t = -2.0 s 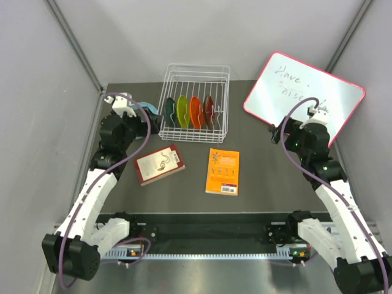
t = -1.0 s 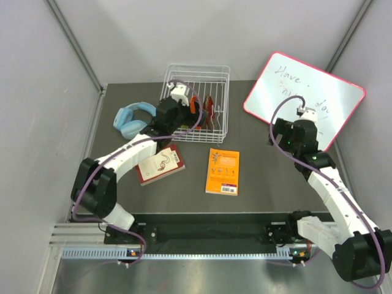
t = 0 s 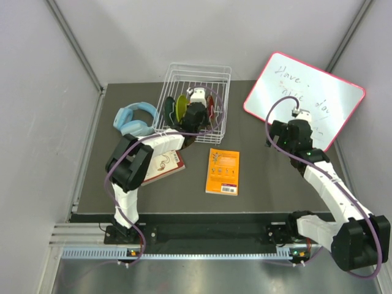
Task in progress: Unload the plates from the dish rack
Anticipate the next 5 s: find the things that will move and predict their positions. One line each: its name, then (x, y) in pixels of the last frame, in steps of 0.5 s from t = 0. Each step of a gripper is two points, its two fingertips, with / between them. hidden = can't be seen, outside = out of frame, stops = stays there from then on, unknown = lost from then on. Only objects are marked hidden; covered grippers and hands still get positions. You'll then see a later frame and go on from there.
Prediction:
red floral plate: (209, 111) hidden hidden (212, 102) (230, 136) (236, 142) (249, 150) (265, 162) (266, 163) (267, 166) (267, 167)
robot's left gripper: (203, 112)/(206, 112) (201, 114)/(203, 114) (198, 104)/(200, 104) (203, 108)/(205, 108) (219, 137)/(220, 137) (228, 140)/(229, 140) (221, 142)/(234, 143) (194, 126)/(214, 129) (180, 121)/(200, 121) (180, 122)/(200, 123) (184, 113)/(198, 113)
robot's right gripper: (268, 138)/(289, 143) (268, 138)/(289, 143) (270, 137)/(291, 143) (255, 141)/(272, 145) (245, 140)/(259, 142) (247, 139)/(249, 140) (260, 146)/(261, 146) (280, 160)/(280, 161) (278, 161)/(280, 163) (279, 165)/(287, 171) (288, 155)/(300, 162)

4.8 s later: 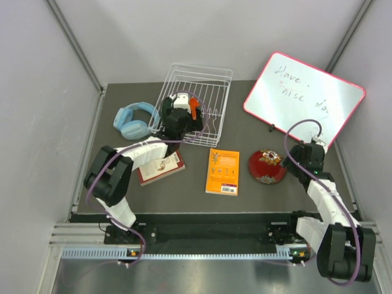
orange plate: (192, 113) (193, 114) (194, 115) (198, 110) (214, 129) (226, 139) (242, 147) (259, 155) (269, 163) (268, 166) (267, 166)
robot's left gripper: (182, 118)/(201, 118) (188, 115)/(191, 115) (186, 115)/(187, 115) (183, 111)/(184, 111) (203, 132)/(204, 132) (221, 143)/(222, 143) (221, 148)/(227, 147) (197, 135)/(213, 137) (175, 131)/(196, 132) (170, 126)/(192, 126) (162, 118)/(181, 116)
robot's right gripper: (283, 161)/(294, 169) (290, 153)/(303, 161) (289, 154)/(304, 163) (284, 154)/(299, 162) (264, 142)/(276, 146) (246, 144)/(257, 147) (250, 145)/(250, 145) (284, 159)/(284, 159) (279, 163)/(285, 167) (276, 161)/(290, 169) (274, 162)/(289, 169)

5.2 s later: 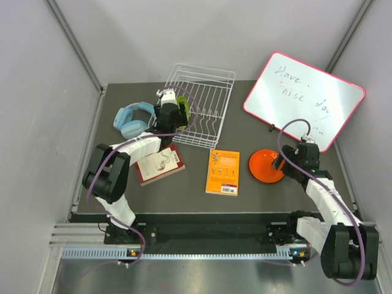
lime green plate: (181, 113) (183, 111) (183, 112) hidden (218, 133) (235, 145) (265, 148) (267, 158) (268, 165) stops
robot's left gripper: (167, 117)/(183, 115) (175, 113)/(176, 113) (177, 114)/(178, 114) (176, 107)/(178, 107) (208, 136)/(209, 136) (222, 144)/(223, 144) (199, 134)/(216, 136) (178, 126)/(199, 127) (175, 126)/(197, 127) (155, 116)/(175, 114) (160, 111)/(175, 109)
robot's right gripper: (273, 163)/(288, 171) (273, 162)/(288, 169) (274, 160)/(289, 167) (270, 160)/(285, 166) (251, 147)/(263, 149) (243, 148)/(244, 148) (275, 153)/(275, 153) (281, 166)/(281, 166) (274, 164)/(289, 173) (278, 155)/(294, 164) (274, 154)/(290, 163)

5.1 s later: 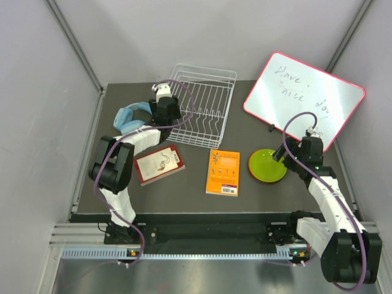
dark teal plate: hidden hidden hidden hidden (202, 116) (233, 147) (246, 151) (256, 155) (270, 164) stops
robot's left gripper: (159, 111)/(174, 108) (165, 112)/(167, 112) (168, 112)/(171, 112) (166, 101)/(169, 101) (196, 119)/(198, 119) (224, 143)/(226, 143) (230, 145)/(232, 145) (209, 136)/(226, 139) (179, 133)/(199, 135) (174, 133)/(195, 134) (171, 134)/(192, 135)
robot's right gripper: (274, 155)/(290, 163) (274, 155)/(290, 164) (274, 156)/(290, 164) (276, 156)/(292, 164) (265, 147)/(278, 153) (253, 148)/(264, 153) (250, 149)/(250, 149) (278, 159)/(279, 159) (280, 165)/(281, 165) (277, 164)/(282, 167) (281, 158)/(291, 164)

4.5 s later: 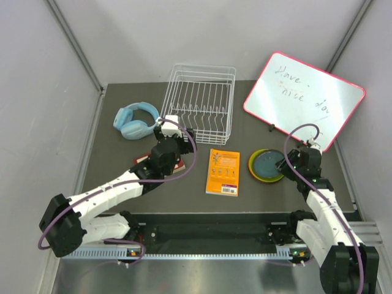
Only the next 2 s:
robot's left gripper: (174, 133)/(195, 134) (170, 134)/(191, 136) (168, 134)/(189, 136) (162, 134)/(184, 135) (167, 136)/(190, 139)
robot's right gripper: (277, 164)/(282, 167) (281, 155)/(294, 163) (283, 147)/(300, 155) (270, 144)/(290, 148) (260, 141)/(280, 143)

